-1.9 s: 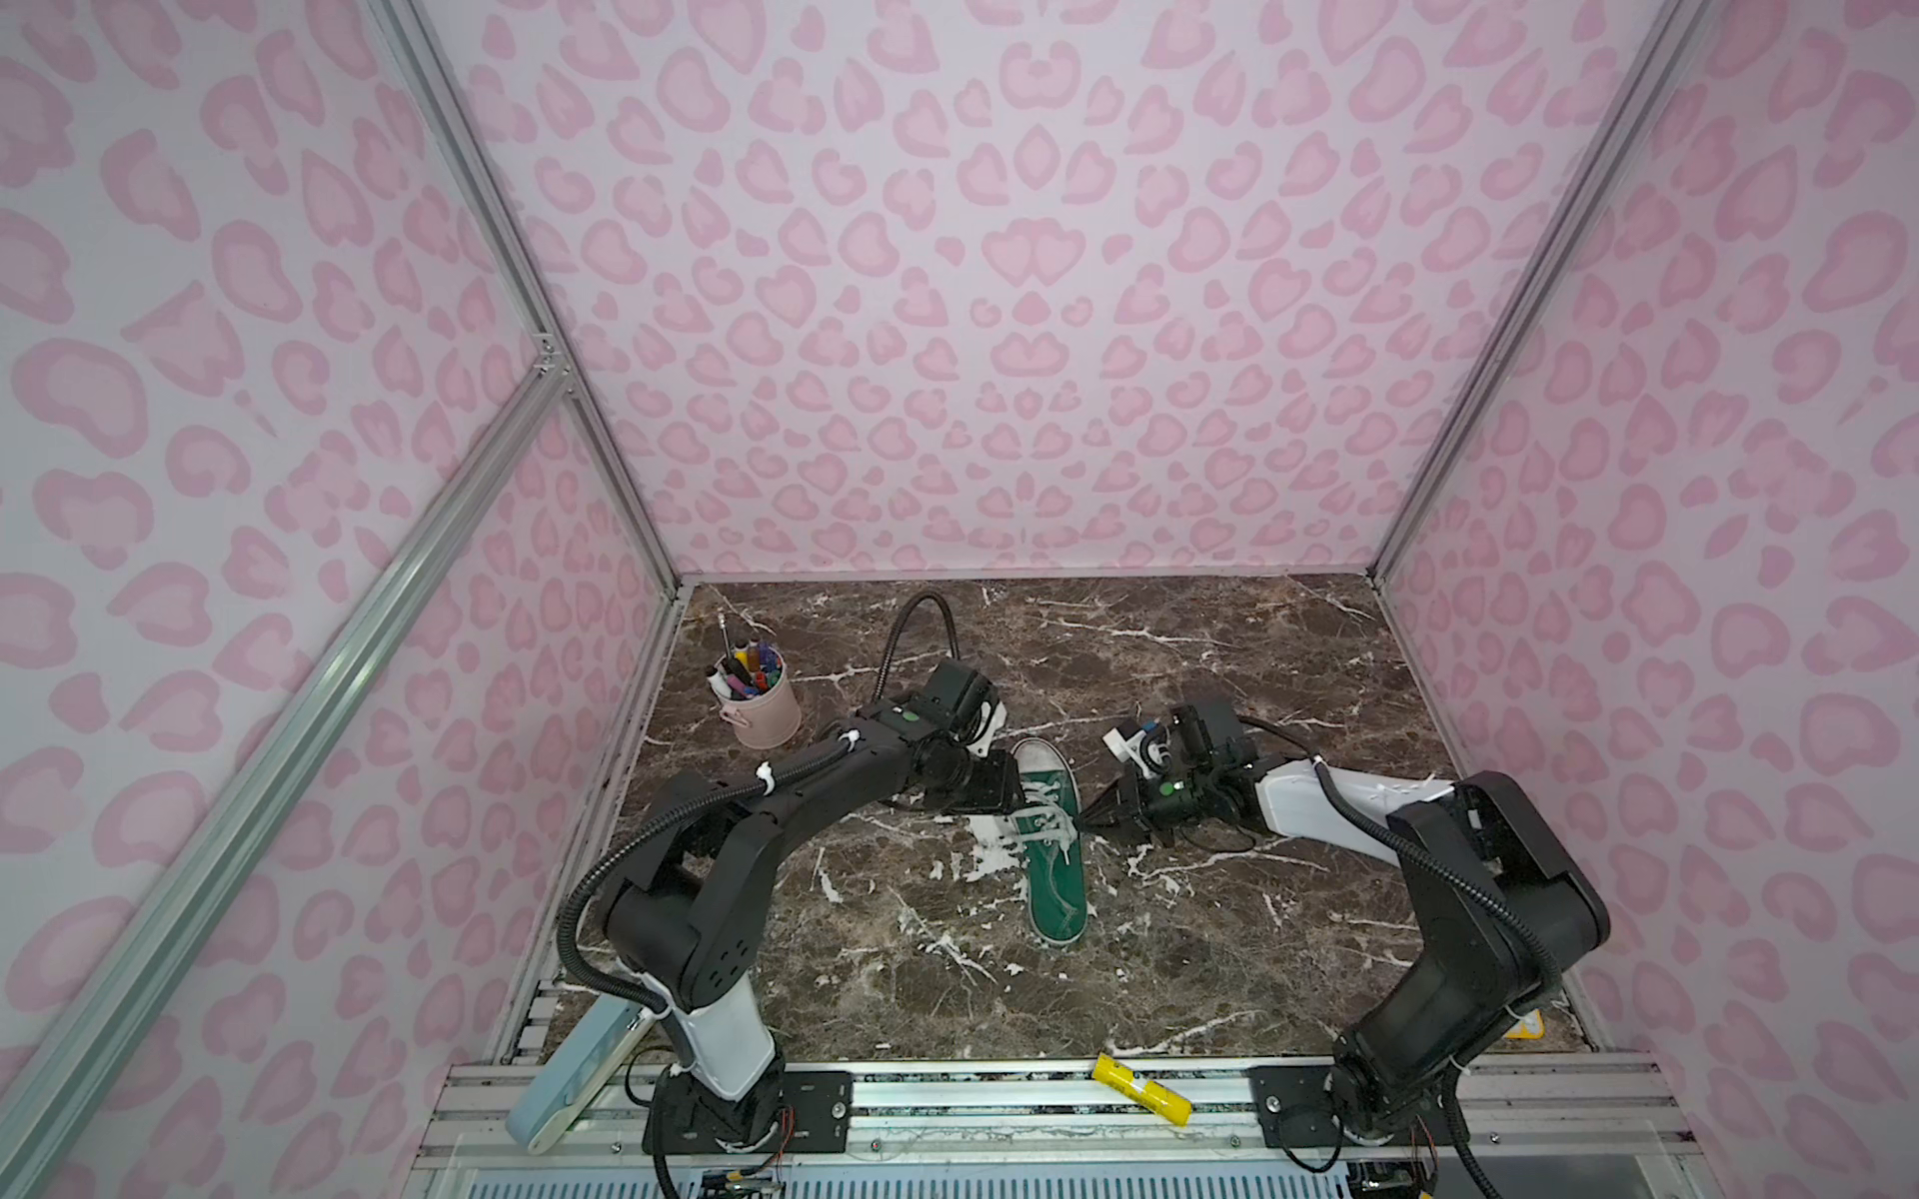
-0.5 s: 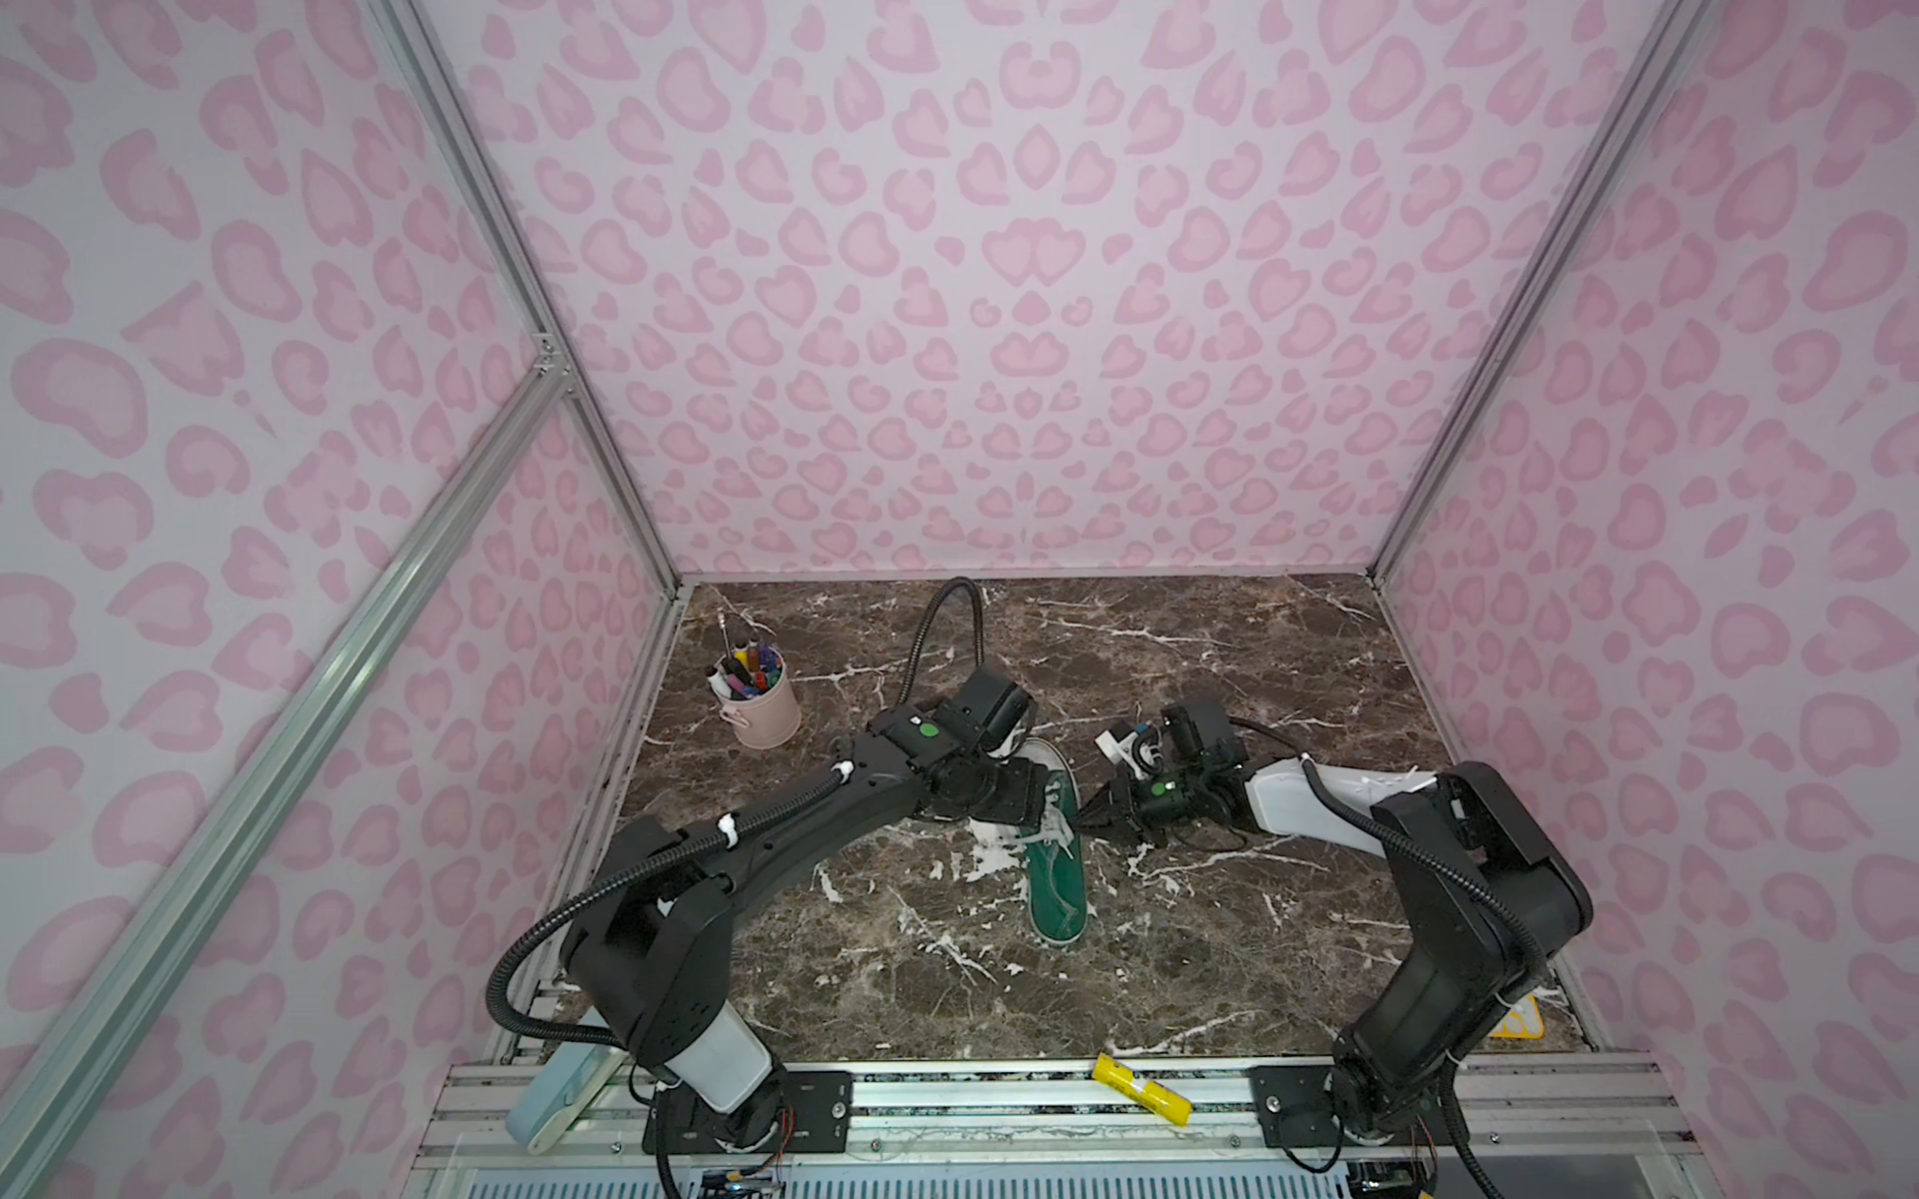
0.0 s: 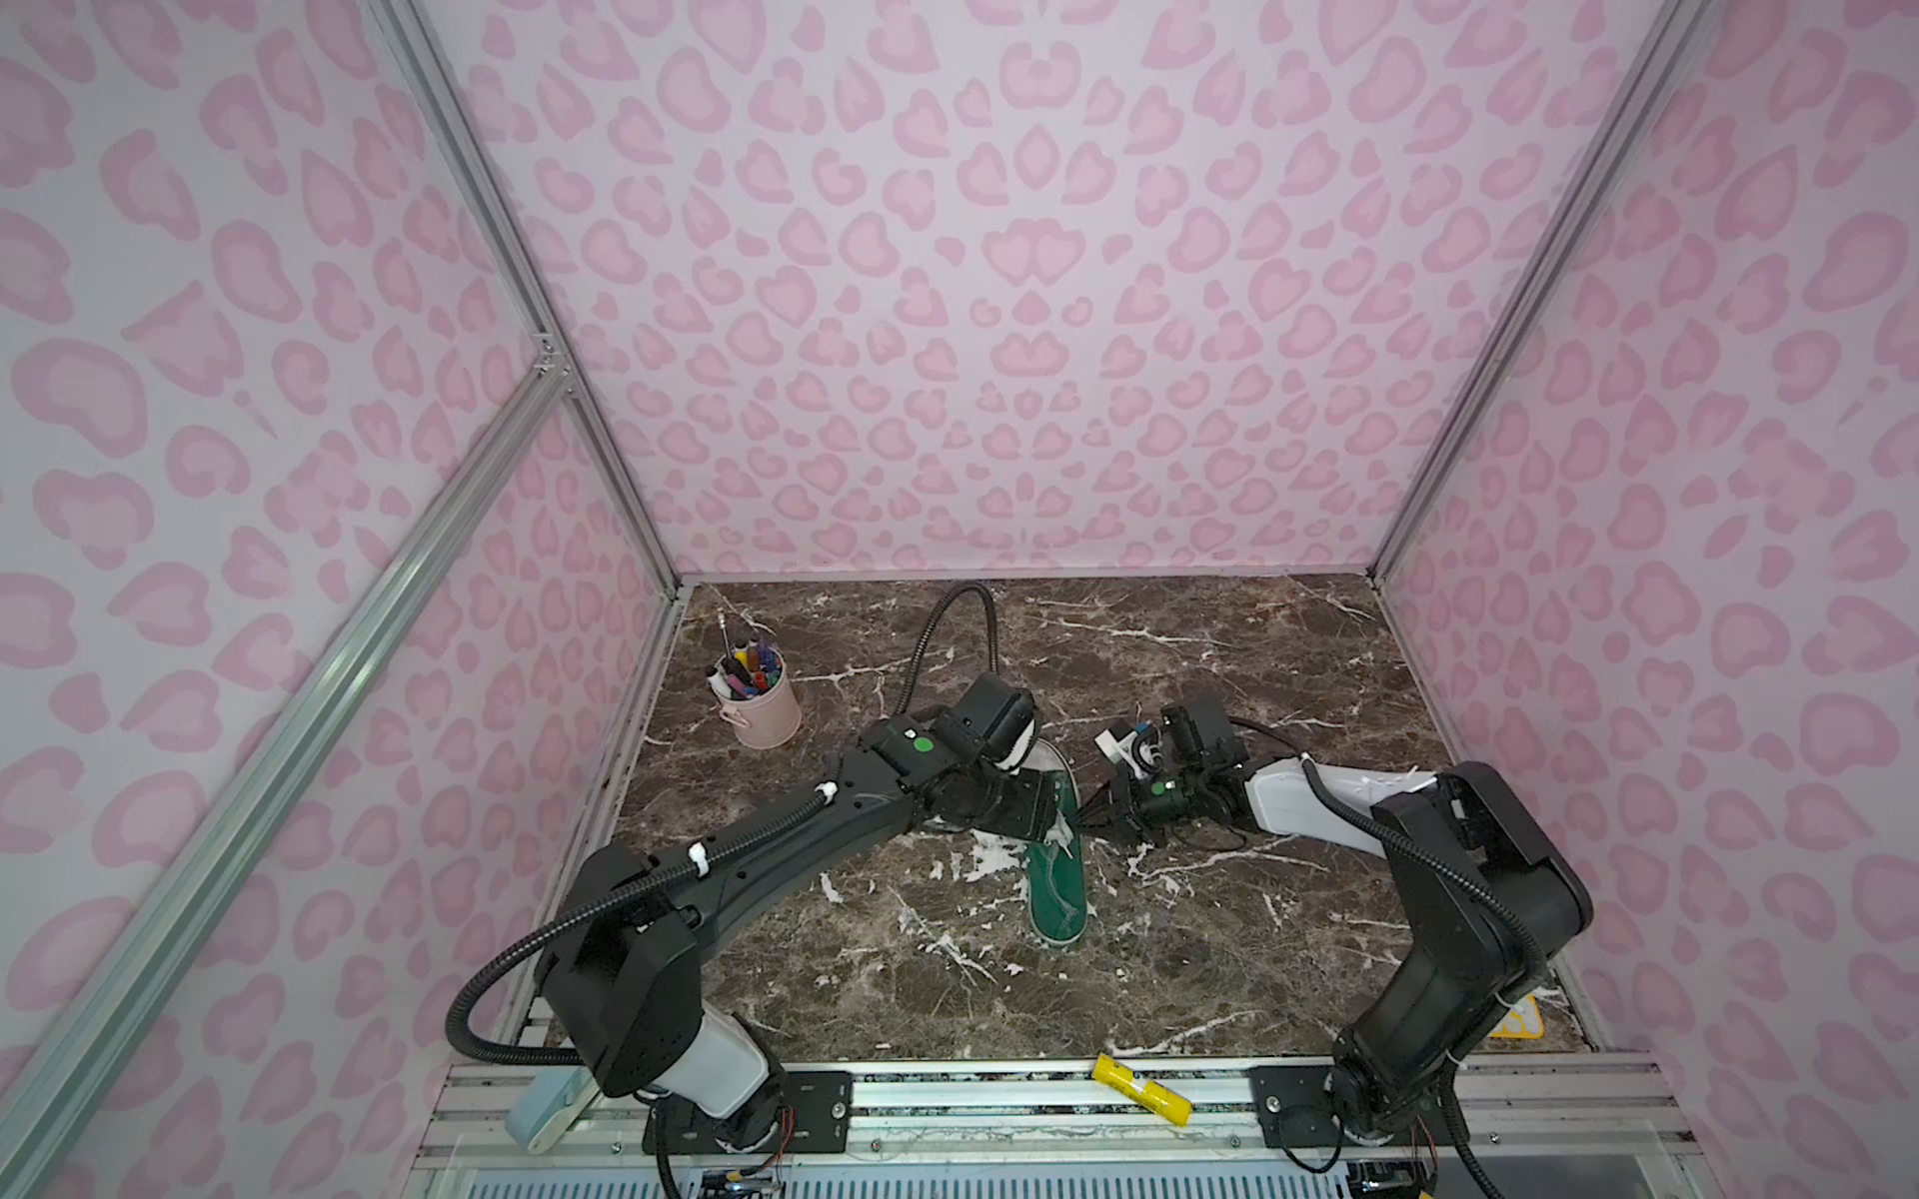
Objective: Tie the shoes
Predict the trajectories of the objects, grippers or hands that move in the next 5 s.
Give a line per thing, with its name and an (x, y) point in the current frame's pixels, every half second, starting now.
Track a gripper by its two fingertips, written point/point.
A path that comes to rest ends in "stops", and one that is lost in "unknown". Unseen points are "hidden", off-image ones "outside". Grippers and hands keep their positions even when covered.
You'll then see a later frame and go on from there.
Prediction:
robot's left gripper: (1007, 805)/(1052, 813) (1048, 849)/(1089, 855) (1054, 850)/(1086, 853) stops

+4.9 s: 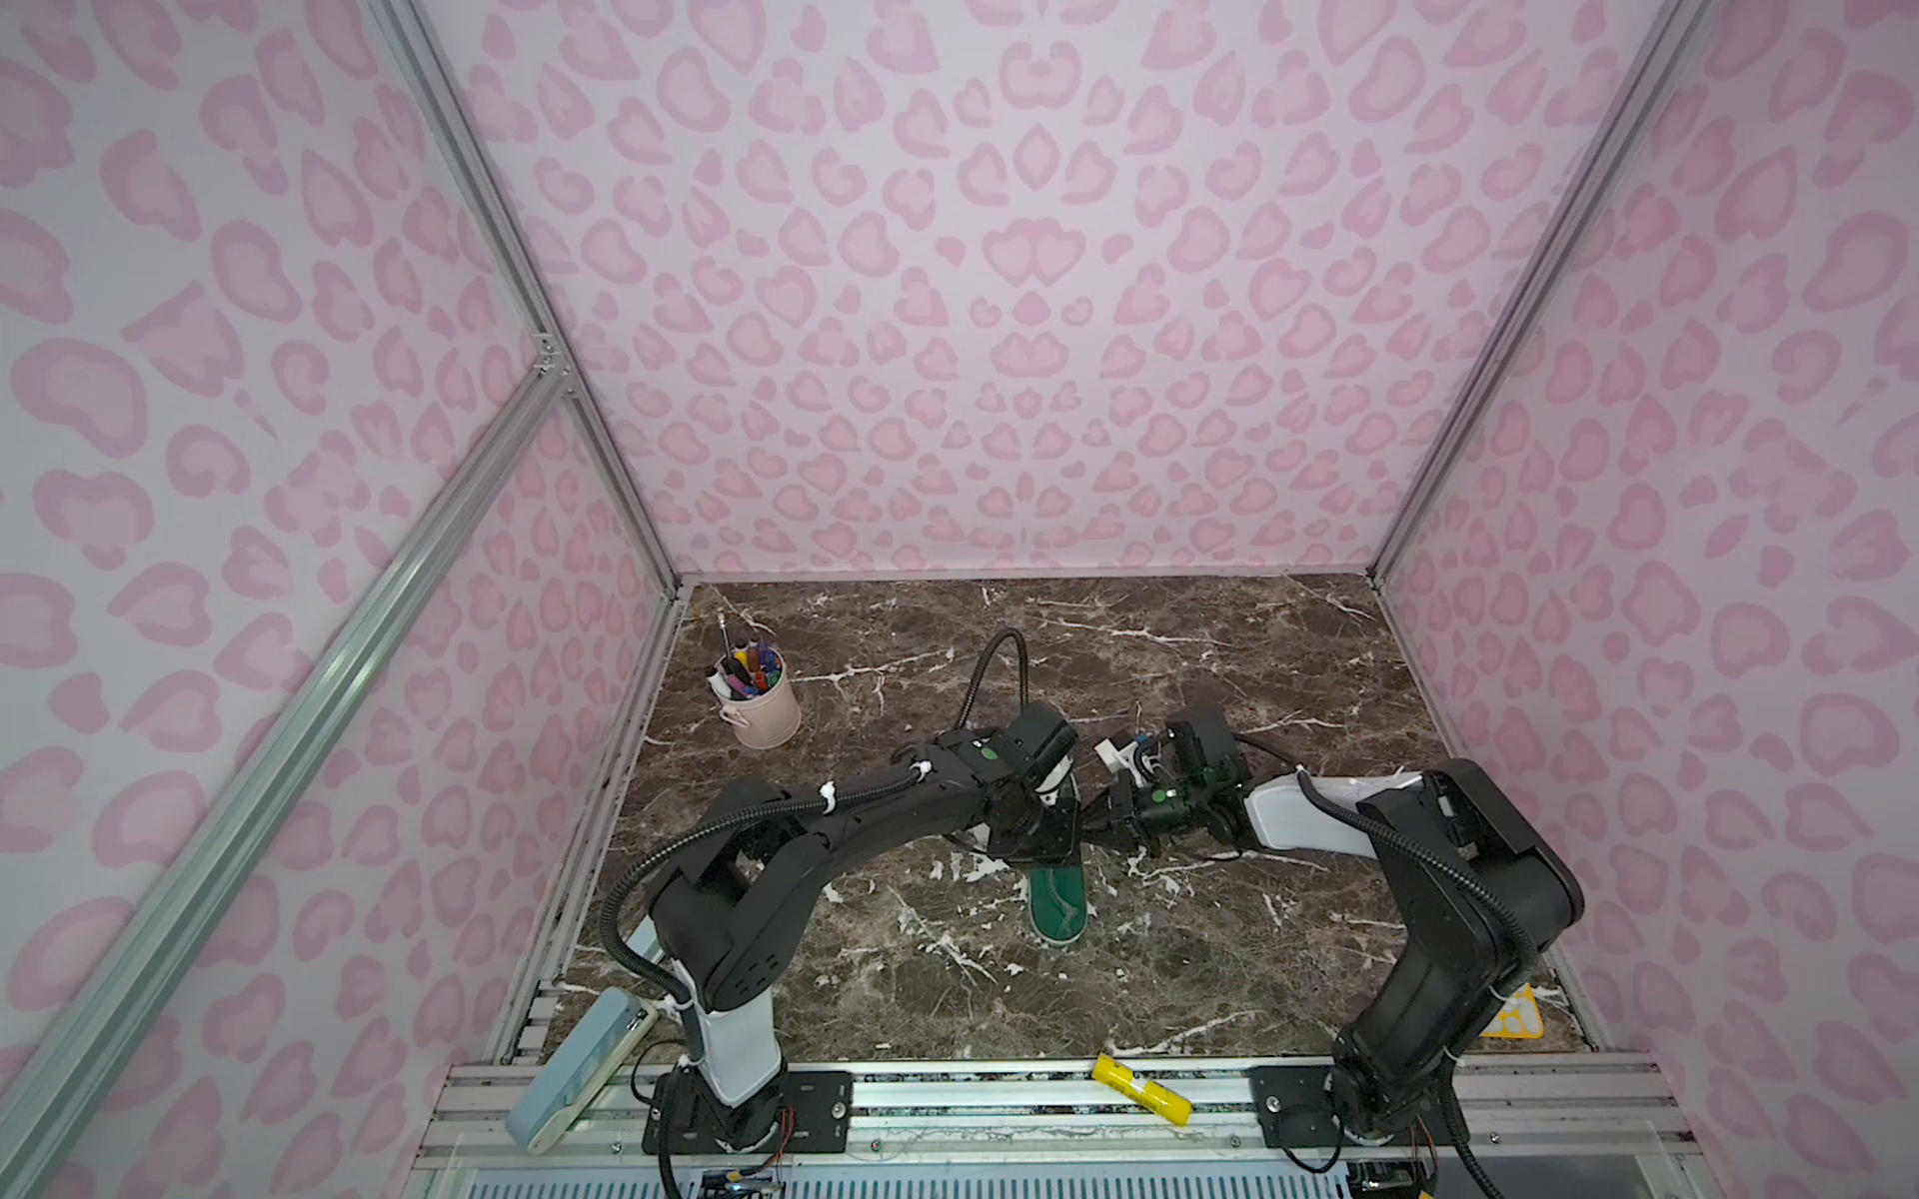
robot's left gripper: (1062, 858)/(1078, 858) (1062, 855)/(1070, 855) (1061, 851)/(1061, 851) (1049, 870)/(1049, 870) (1032, 910)/(1032, 910) (1034, 927)/(1034, 927) (1015, 900)/(1052, 897) (999, 826)/(1042, 813) (1027, 814)/(1052, 806) stops

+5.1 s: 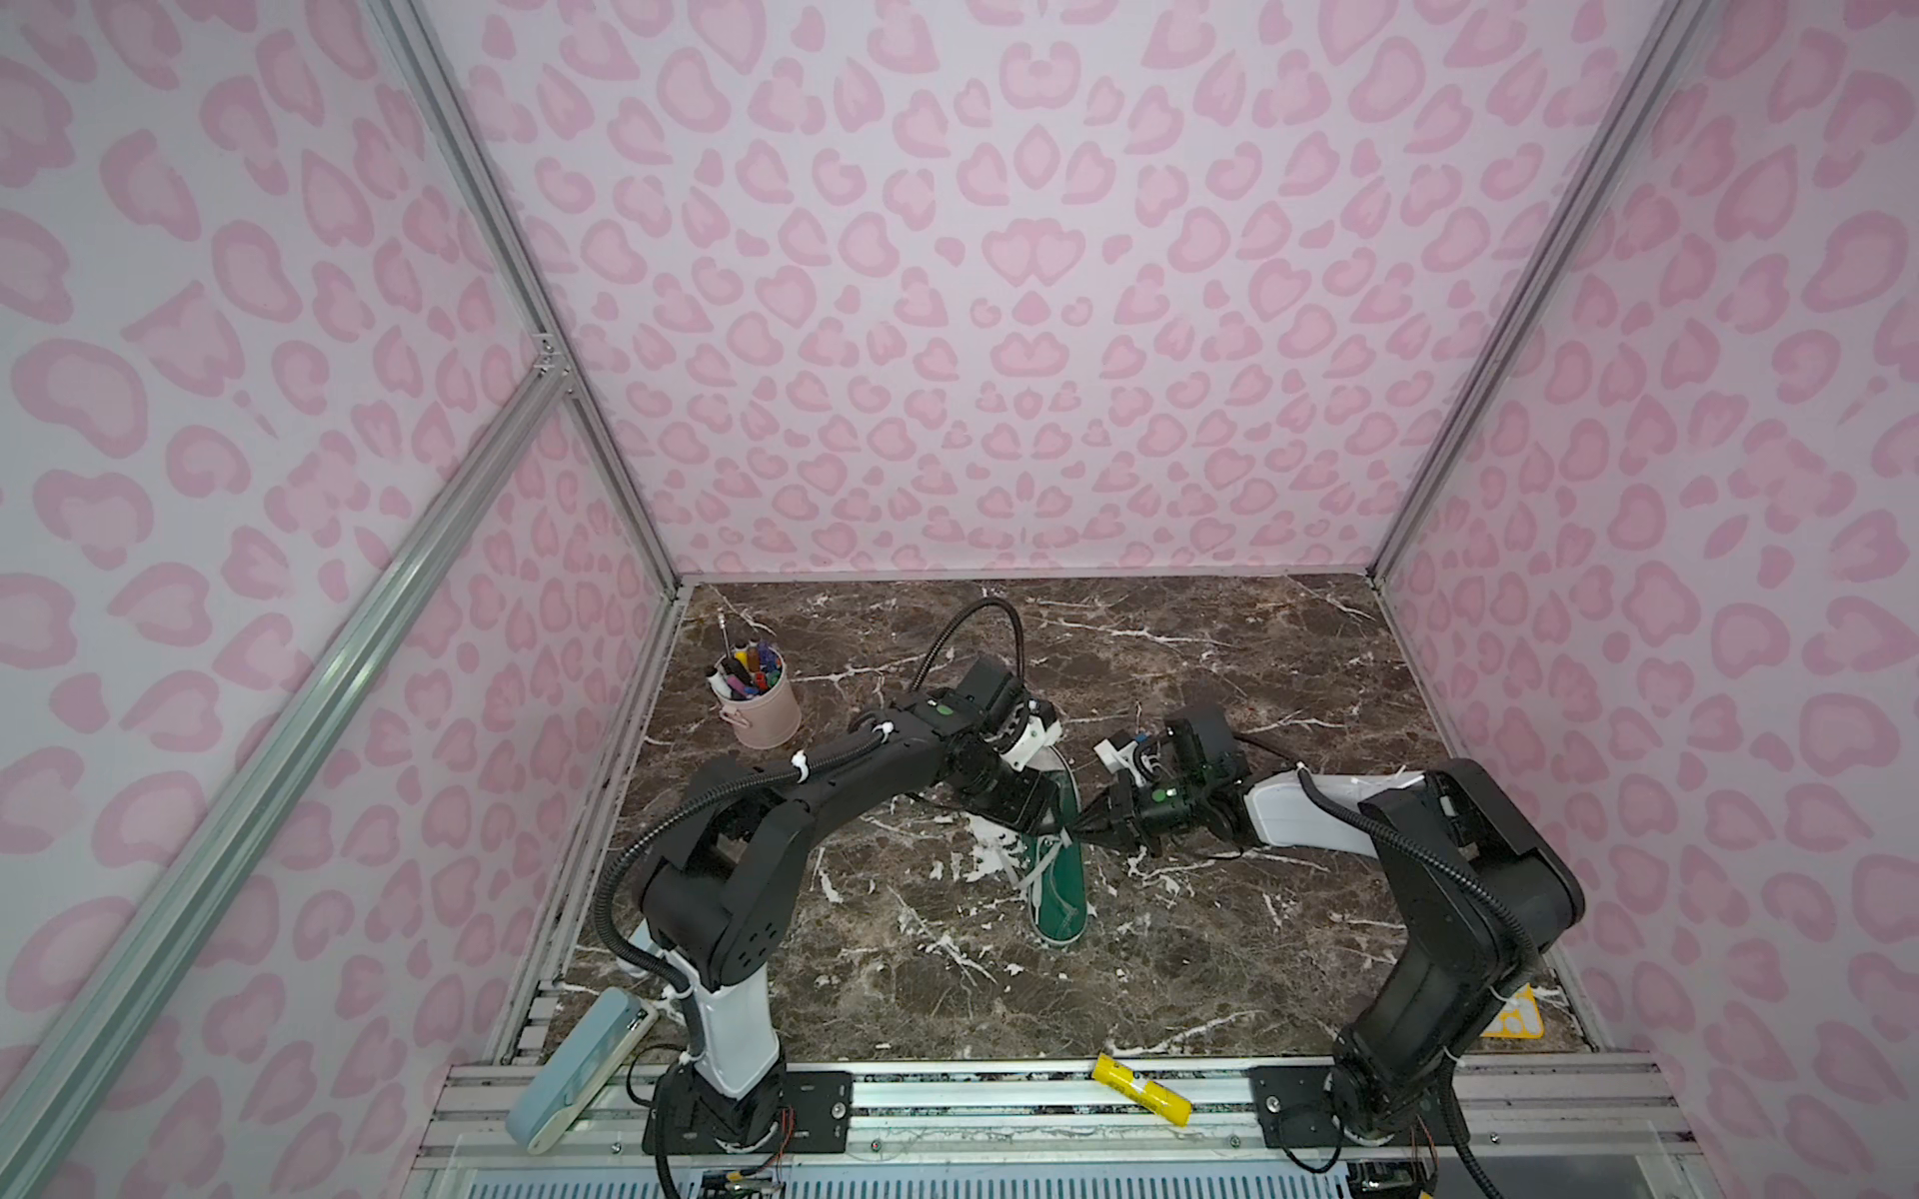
robot's left gripper: (1022, 810)/(1060, 825) (1036, 818)/(1047, 823) (1034, 813)/(1034, 813) (1016, 814)/(1016, 814) (1004, 815)/(1004, 815) (994, 813)/(994, 813) stops
robot's right gripper: (1063, 832)/(1063, 832) (1064, 835)/(1064, 835) (1066, 830)/(1066, 830) (1079, 829)/(1079, 829) (1091, 831)/(1091, 831) (1110, 840)/(1110, 840) (1124, 846)/(1124, 846) (1121, 843)/(1121, 843) (1129, 840)/(1129, 840) stops

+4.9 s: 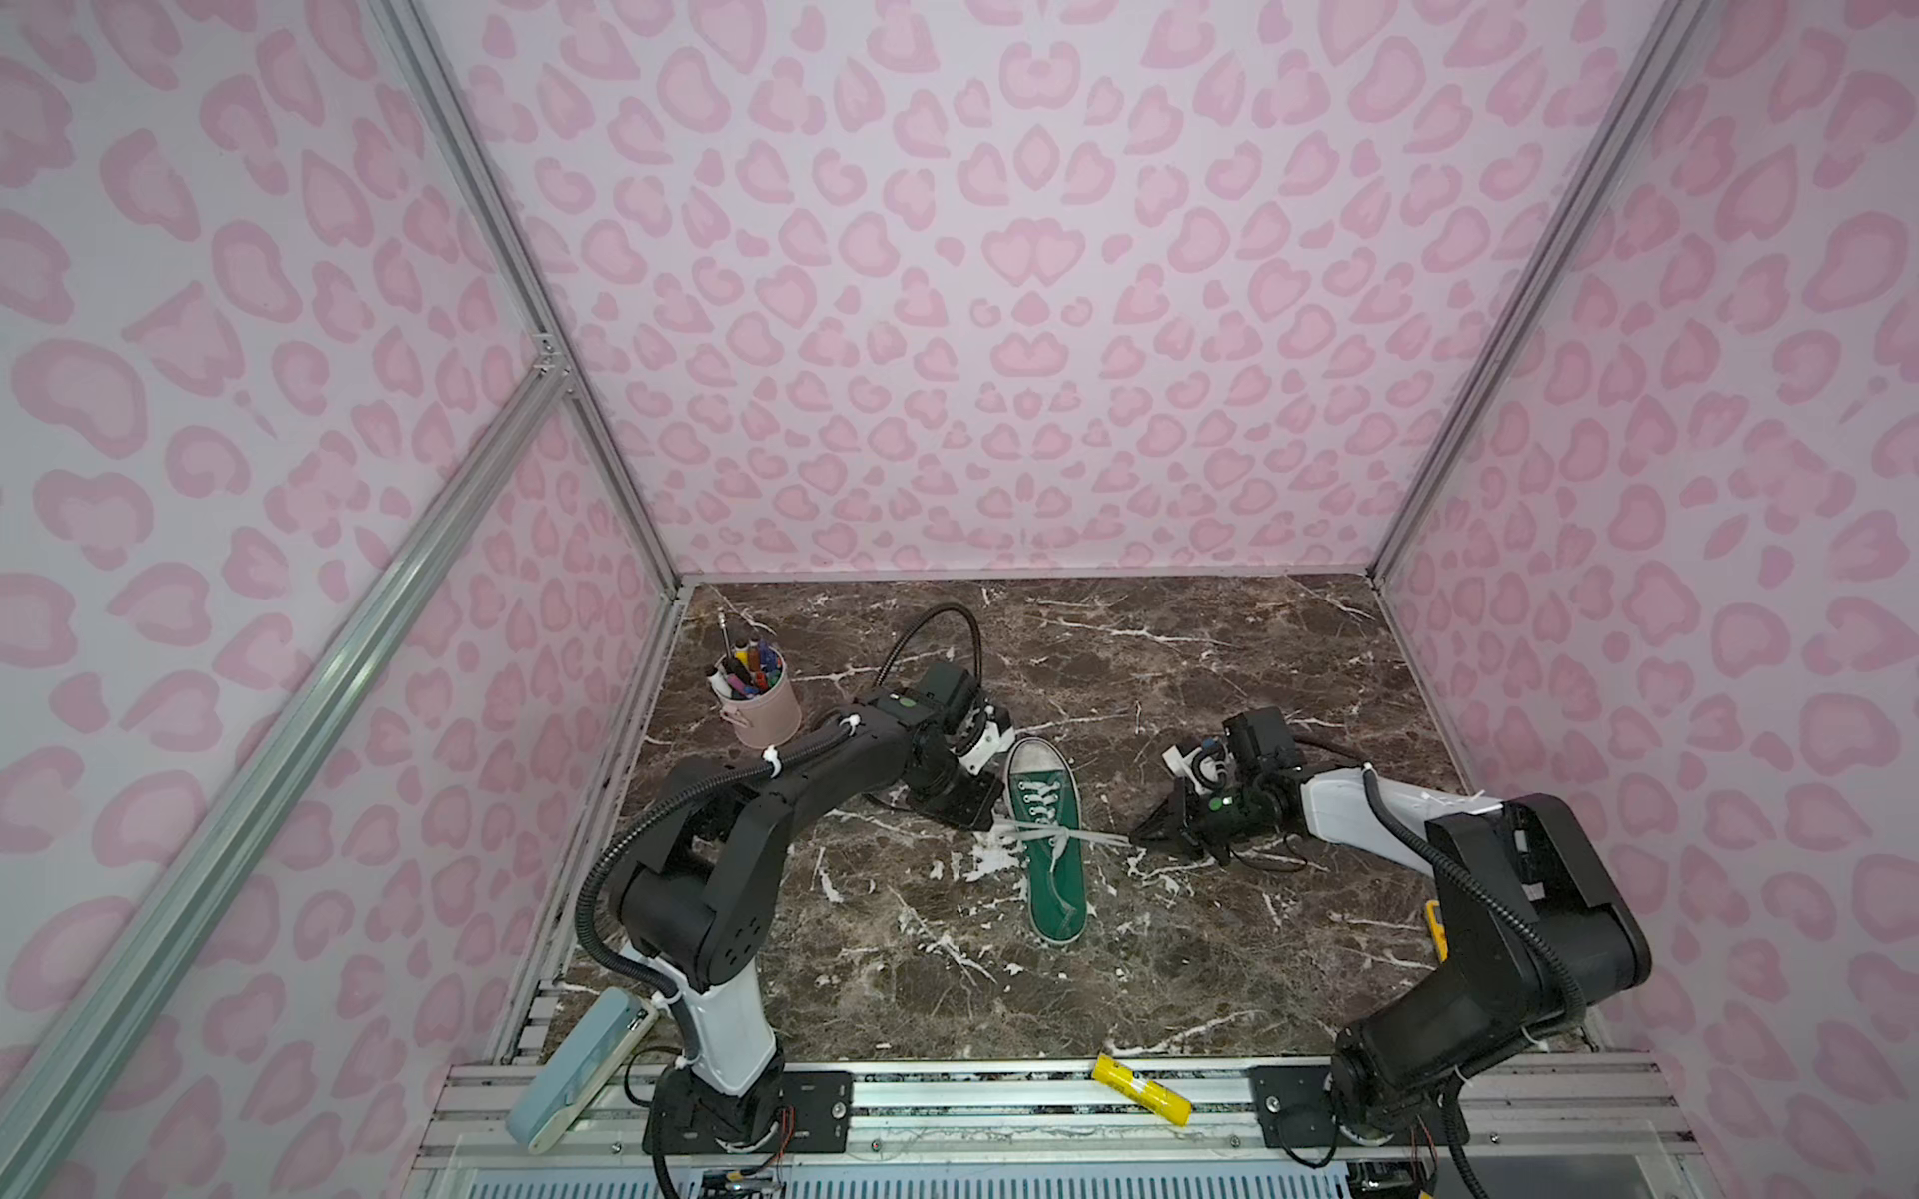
robot's left gripper: (987, 822)/(987, 822) (983, 822)/(983, 822) (986, 824)/(992, 826) (995, 817)/(1005, 820) (983, 806)/(1021, 820) (981, 808)/(1024, 820) (982, 801)/(1026, 814) (993, 814)/(1036, 828) (1018, 805)/(1052, 818) (1037, 805)/(1065, 818) (1027, 816)/(1049, 828)
robot's right gripper: (1134, 839)/(1134, 839) (1147, 839)/(1147, 839) (1134, 832)/(1140, 836) (1111, 828)/(1124, 837) (1091, 831)/(1105, 841) (1069, 843)/(1083, 849) (1042, 852)/(1056, 858) (1051, 853)/(1051, 853) (1058, 857)/(1058, 857) stops

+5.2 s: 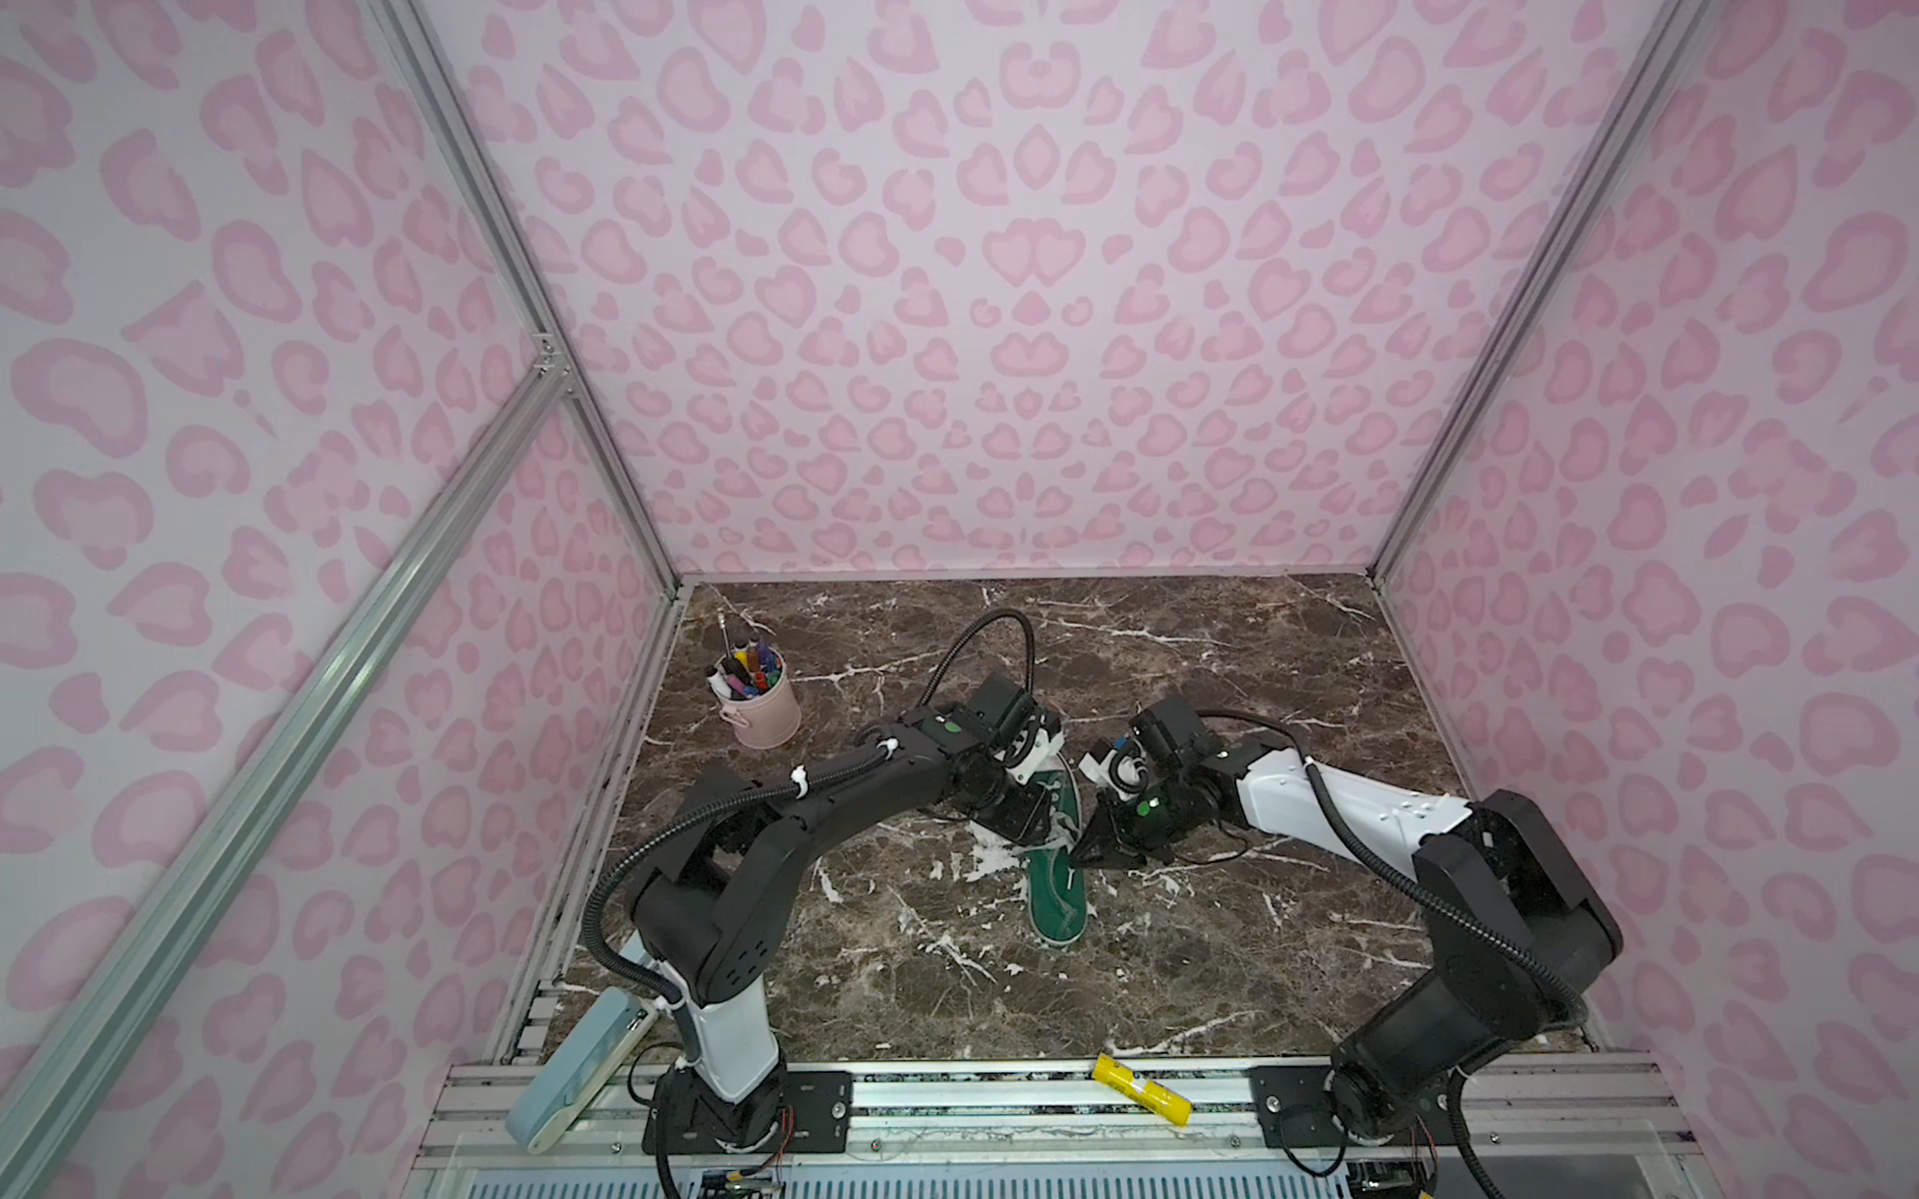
robot's left gripper: (1022, 816)/(1048, 829) (1015, 802)/(1053, 822) (990, 850)/(1026, 875) (1025, 846)/(1040, 857) (1023, 839)/(1023, 839) (1017, 834)/(1017, 834) (1017, 839)/(1017, 839) (1020, 847)/(1021, 848) (1016, 863)/(1033, 874) (1012, 874)/(1036, 892) (1019, 882)/(1025, 887)
robot's right gripper: (1071, 864)/(1071, 864) (1078, 874)/(1078, 874) (1075, 873)/(1075, 873) (1075, 873)/(1075, 873) (1056, 872)/(1056, 872) (1053, 841)/(1065, 846) (1066, 825)/(1086, 825) (1049, 827)/(1069, 826) (1054, 822)/(1069, 822) stops

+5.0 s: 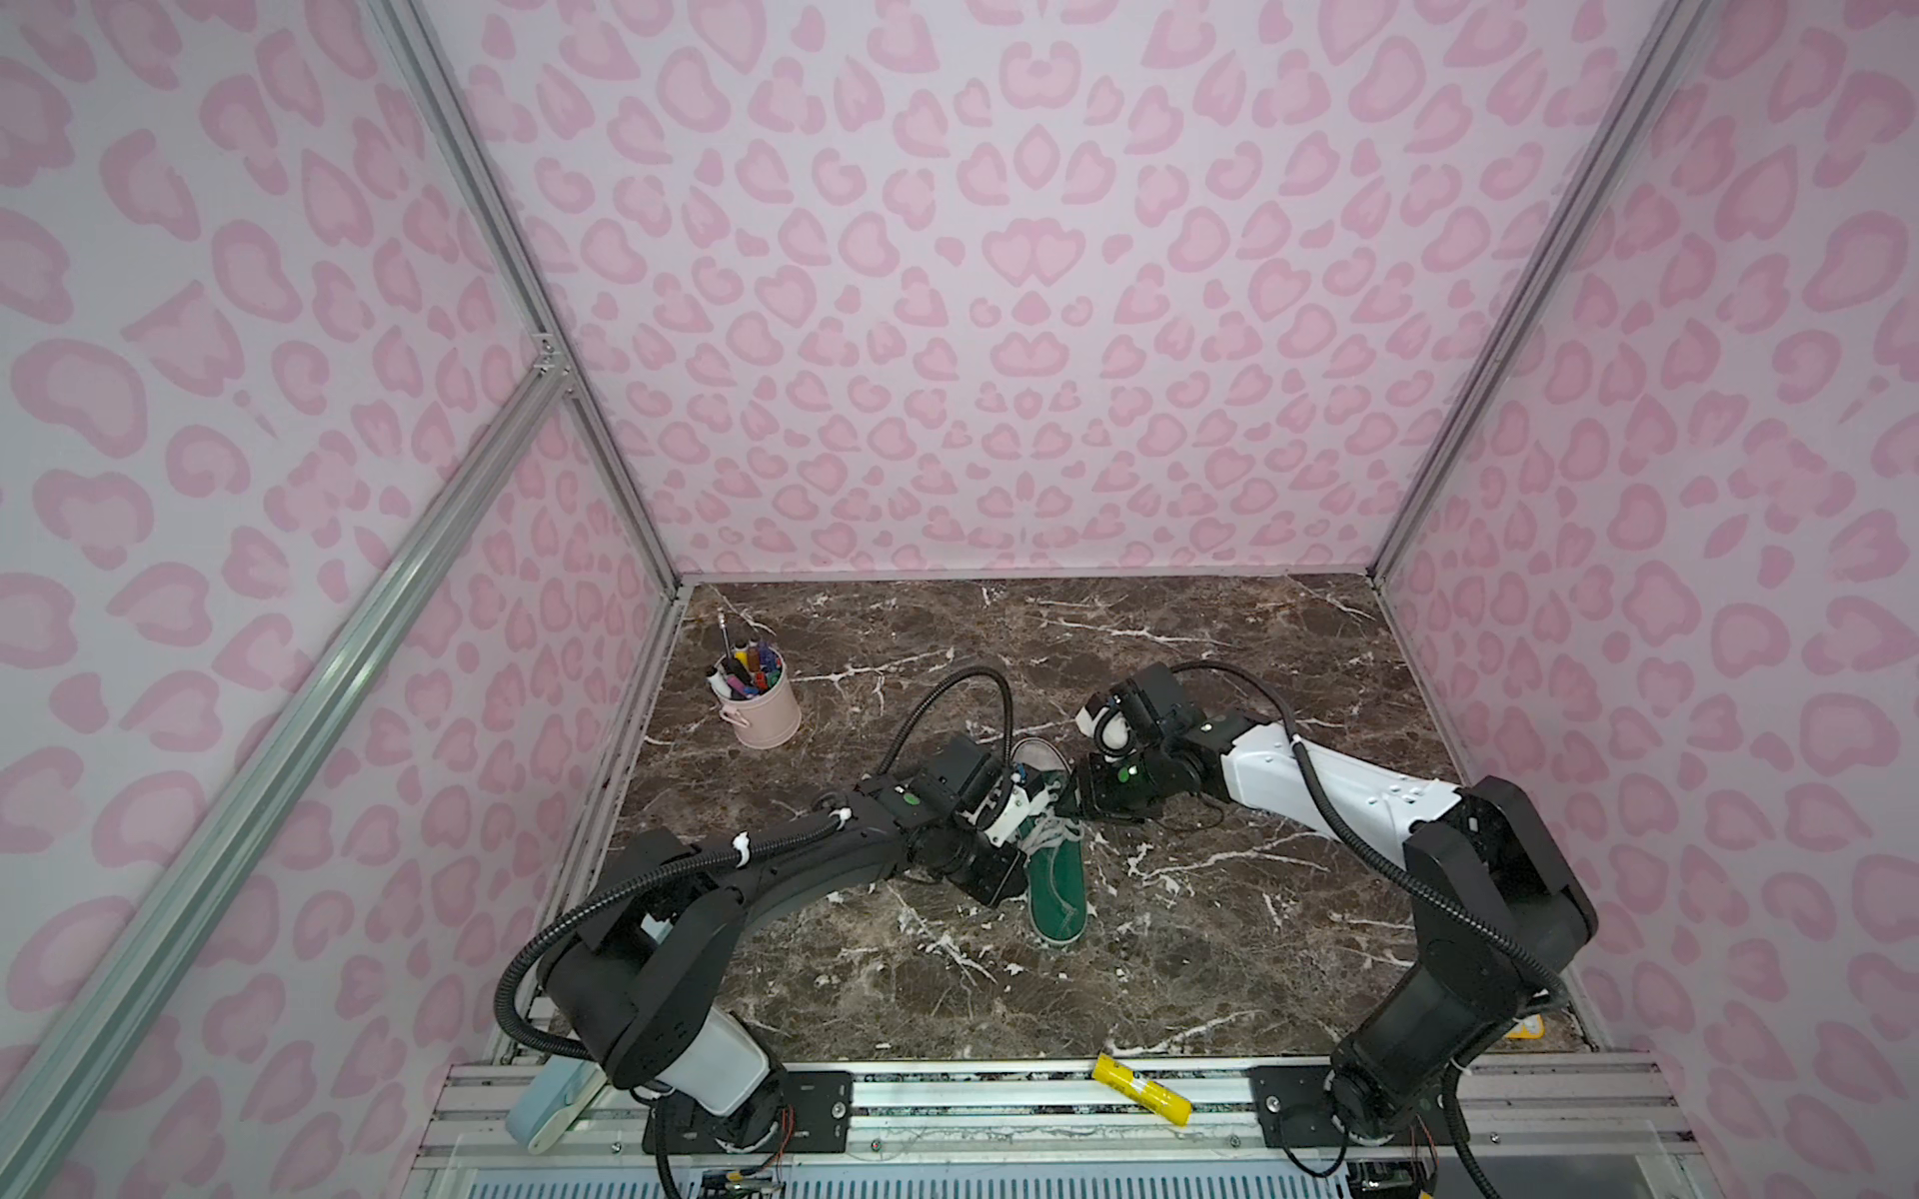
robot's left gripper: (1019, 882)/(1025, 886) (1004, 875)/(1026, 890) (1004, 871)/(1031, 889) (1004, 868)/(1029, 886) (972, 861)/(1001, 878) (964, 855)/(994, 870) (966, 857)/(995, 872) (971, 851)/(1004, 867) (979, 831)/(1013, 842) (981, 834)/(1015, 840) (981, 819)/(1016, 821)

